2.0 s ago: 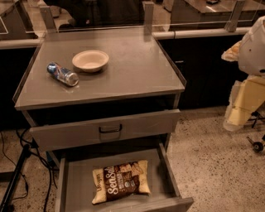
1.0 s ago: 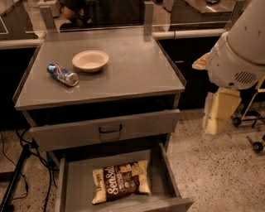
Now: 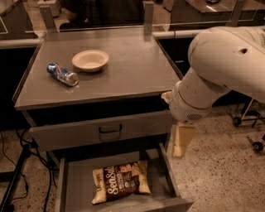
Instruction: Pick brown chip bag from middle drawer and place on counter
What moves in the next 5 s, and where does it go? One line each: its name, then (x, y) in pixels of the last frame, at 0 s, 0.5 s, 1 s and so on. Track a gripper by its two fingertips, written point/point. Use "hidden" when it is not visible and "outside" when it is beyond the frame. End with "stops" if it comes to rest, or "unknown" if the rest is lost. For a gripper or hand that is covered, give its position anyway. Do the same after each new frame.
robot gripper with yellow fingers: (178, 158)/(162, 96) (173, 162)/(159, 100) (160, 173)/(148, 112) (151, 179)/(141, 121) (142, 185)/(133, 131) (143, 190)/(137, 144) (143, 192)/(138, 149) (137, 191)/(132, 150) (132, 190)/(126, 151) (130, 193)/(124, 155) (129, 195)/(124, 159)

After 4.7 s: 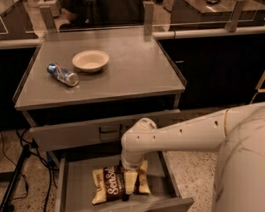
brown chip bag: (121, 181) (121, 181) (121, 181) (121, 181) (121, 181) (121, 182) (120, 182) (120, 181) (120, 182) (126, 183) (134, 180)
robot gripper with yellow fingers: (129, 193)/(124, 157) (129, 195)/(124, 161) (130, 198)/(125, 164) (130, 199)/(126, 167) (131, 200)/(127, 169) (131, 197)/(128, 171) (130, 191)/(128, 177) (130, 187)/(129, 180) (130, 187)/(129, 180) (135, 185)/(134, 179) (142, 182)/(141, 175)

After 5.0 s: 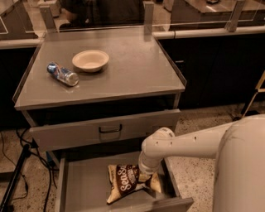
brown chip bag: (134, 180) (140, 176) (145, 171) (155, 168) (166, 164) (168, 160) (172, 154) (172, 148) (172, 142) (174, 128) (177, 121)
robot gripper with yellow fingers: (142, 182)/(141, 175) (148, 178)/(147, 171) (152, 174)/(152, 167) (163, 171)/(162, 164) (174, 169)/(173, 161) (175, 164)/(175, 157) (180, 159)/(180, 151) (180, 154)/(180, 146) (180, 149)/(181, 140) (182, 135)/(182, 126) (185, 128)/(185, 119)

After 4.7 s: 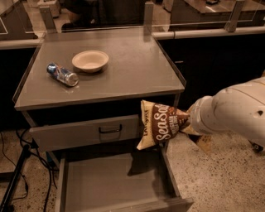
brown chip bag: (174, 124) (178, 120) (182, 116) (180, 98) (180, 95) (167, 73) (162, 66) (158, 63) (151, 61) (146, 64) (143, 67)
robot gripper with yellow fingers: (182, 131)/(183, 122) (186, 127)/(186, 117) (190, 123)/(190, 113) (188, 106)/(189, 96) (188, 102)/(189, 91) (177, 79)/(176, 69) (172, 70)/(171, 61) (168, 66)/(167, 57) (161, 64)/(160, 55) (155, 65)/(154, 57) (152, 70)/(151, 61)

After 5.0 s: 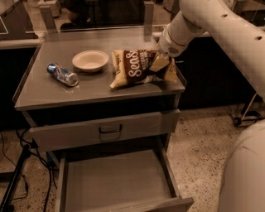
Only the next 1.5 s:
robot gripper with yellow fingers: (152, 70)/(151, 61) (151, 72)/(150, 62) (151, 72)/(150, 63) (151, 77)/(150, 56)

